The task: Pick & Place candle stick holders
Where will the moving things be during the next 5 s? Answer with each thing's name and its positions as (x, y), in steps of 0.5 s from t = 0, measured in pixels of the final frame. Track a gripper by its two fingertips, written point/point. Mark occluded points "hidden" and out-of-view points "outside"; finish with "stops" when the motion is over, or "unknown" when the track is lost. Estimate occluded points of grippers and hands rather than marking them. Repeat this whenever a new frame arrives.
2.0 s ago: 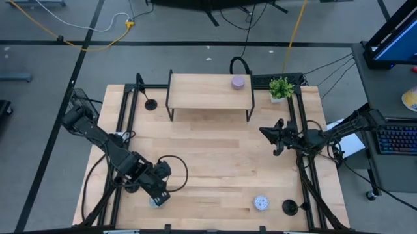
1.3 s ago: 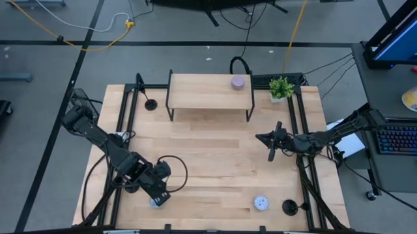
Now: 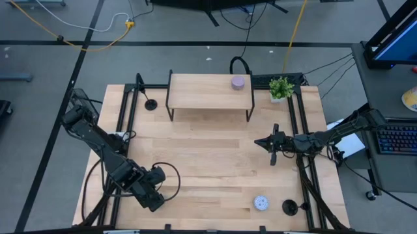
robot's left gripper: (154, 187)/(162, 202) (153, 190)/(161, 205) (156, 187)/(163, 202) (153, 188)/(161, 203) (149, 188)/(159, 200) (149, 189)/(160, 200) (148, 195)/(160, 206) (150, 194)/(162, 205) stops

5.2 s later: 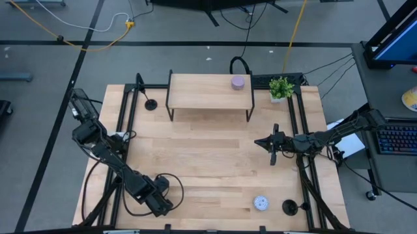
robot's left gripper: (153, 195)/(165, 206) (152, 194)/(162, 204) (154, 195)/(160, 202) (154, 203)/(163, 210) (154, 210)/(163, 218) (141, 218)/(151, 223) (124, 219)/(135, 224) (132, 219)/(140, 226) (132, 217)/(142, 226) (134, 219)/(143, 228) (126, 217)/(137, 226)

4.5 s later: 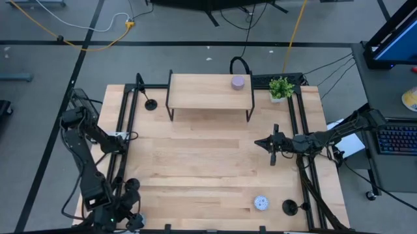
robot's left gripper: (134, 219)/(143, 228) (126, 217)/(137, 226) (125, 218)/(137, 227) (129, 215)/(141, 225) (130, 216)/(142, 225) (130, 216)/(142, 224) (132, 215)/(143, 223) (133, 216)/(142, 222) (134, 215)/(143, 222) (134, 215)/(144, 221) (137, 215)/(147, 221)

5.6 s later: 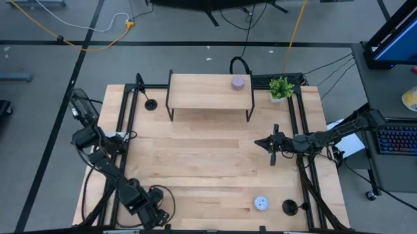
robot's left gripper: (151, 212)/(160, 219) (162, 207)/(170, 213) (174, 197)/(183, 203) (186, 184)/(193, 191) (191, 175)/(196, 182) (192, 165)/(196, 174) (194, 135)/(199, 144) (194, 108)/(199, 118) (192, 91)/(197, 100) (201, 82)/(206, 91) (208, 88)/(212, 97)

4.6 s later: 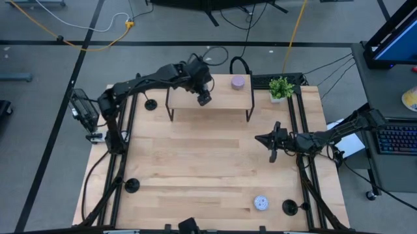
robot's left gripper: (203, 85)/(208, 94) (209, 85)/(214, 94) (207, 83)/(212, 92) (199, 88)/(204, 97) (193, 87)/(199, 95) (193, 88)/(199, 96) (193, 87)/(199, 97) (192, 76)/(198, 87) (177, 79)/(184, 90) (173, 86)/(178, 94) (183, 89)/(187, 95)

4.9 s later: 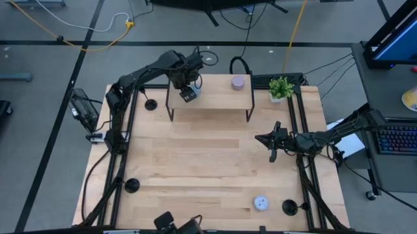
light blue candle holder: (195, 89) (198, 87) (201, 85) (207, 84) (214, 83) (216, 83) (219, 82) (220, 81) (220, 81) (224, 82) (224, 82)
robot's left gripper: (180, 89)/(184, 95) (193, 85)/(196, 90) (188, 81)/(191, 85) (195, 80)/(198, 85) (202, 77)/(205, 81) (201, 80)/(204, 84) (211, 79)/(215, 83) (203, 69)/(207, 73) (209, 71)/(212, 75) (212, 77)/(216, 81) (202, 79)/(205, 83)

